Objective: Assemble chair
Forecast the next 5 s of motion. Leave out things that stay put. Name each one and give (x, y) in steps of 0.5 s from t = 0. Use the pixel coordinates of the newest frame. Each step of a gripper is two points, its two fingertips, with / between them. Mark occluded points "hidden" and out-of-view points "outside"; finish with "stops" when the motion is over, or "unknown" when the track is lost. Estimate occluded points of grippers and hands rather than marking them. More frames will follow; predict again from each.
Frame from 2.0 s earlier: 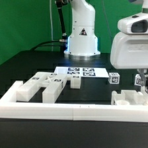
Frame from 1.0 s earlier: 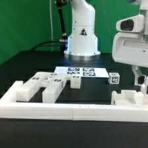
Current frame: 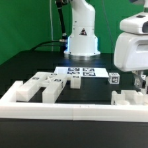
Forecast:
gripper: (143, 87)/outside (146, 88)/outside outside (147, 87)/outside (147, 86)/outside (147, 86)/outside (146, 86)/outside (141, 85)/outside (141, 87)/outside (143, 87)/outside (145, 88)/outside

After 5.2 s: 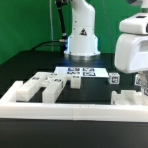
gripper: (147, 88)/outside (147, 87)/outside (146, 87)/outside (146, 86)/outside (146, 86)/outside (146, 86)/outside (139, 85)/outside (138, 87)/outside (142, 88)/outside (144, 87)/outside outside

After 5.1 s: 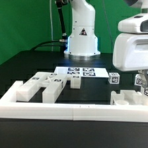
white chair seat: (132, 100) (132, 100) (132, 100) (132, 100) (132, 100) (132, 100) (132, 100) (132, 100) (131, 99) (131, 99) (128, 99)
white chair leg: (147, 91) (147, 91) (147, 91) (147, 91) (147, 91) (147, 91) (147, 91) (147, 91) (147, 91) (147, 91) (144, 91)
gripper: outside (147, 86)/outside (146, 86)/outside (146, 85)/outside (143, 84)/outside (139, 84)/outside (140, 85)/outside (142, 87)/outside (147, 86)/outside (146, 86)/outside (138, 85)/outside

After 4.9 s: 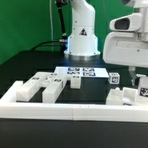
gripper: (140, 85)/outside (131, 84)/outside (119, 72)/outside (119, 73)/(147, 76) (97, 63)/(123, 65) (83, 63)/(108, 64) (75, 67)/(97, 68) (70, 69)/(92, 69) (64, 71)/(86, 71) (66, 72)/(87, 71) (67, 73)/(88, 72)

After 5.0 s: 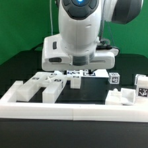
white chair leg: (76, 81) (76, 81) (76, 81) (76, 81) (76, 81) (76, 81) (76, 81) (77, 81) (80, 81) (87, 75) (90, 72)
gripper: (67, 73)/(88, 72) (65, 76)/(86, 76) (65, 75)/(86, 75) (67, 75)/(88, 75) (69, 76)/(90, 76) (69, 78)/(89, 78) (69, 81)/(89, 82) (73, 82)/(85, 82) (75, 81)/(84, 81) (83, 73)/(93, 74) (83, 71)/(93, 72)

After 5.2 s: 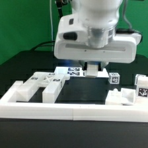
white chair leg: (92, 71) (101, 73) (109, 74) (113, 74) (114, 75) (115, 76) (115, 80) (116, 83) (118, 86) stops
gripper: (86, 70)/(96, 70) (99, 65)/(111, 66) (103, 67)/(115, 67) (108, 65)/(120, 65) (109, 64)/(121, 65) (111, 65)/(123, 65) (111, 69)/(123, 69) (111, 72)/(123, 72) (112, 76)/(124, 76) (114, 76)/(126, 76) (108, 76)/(131, 77)

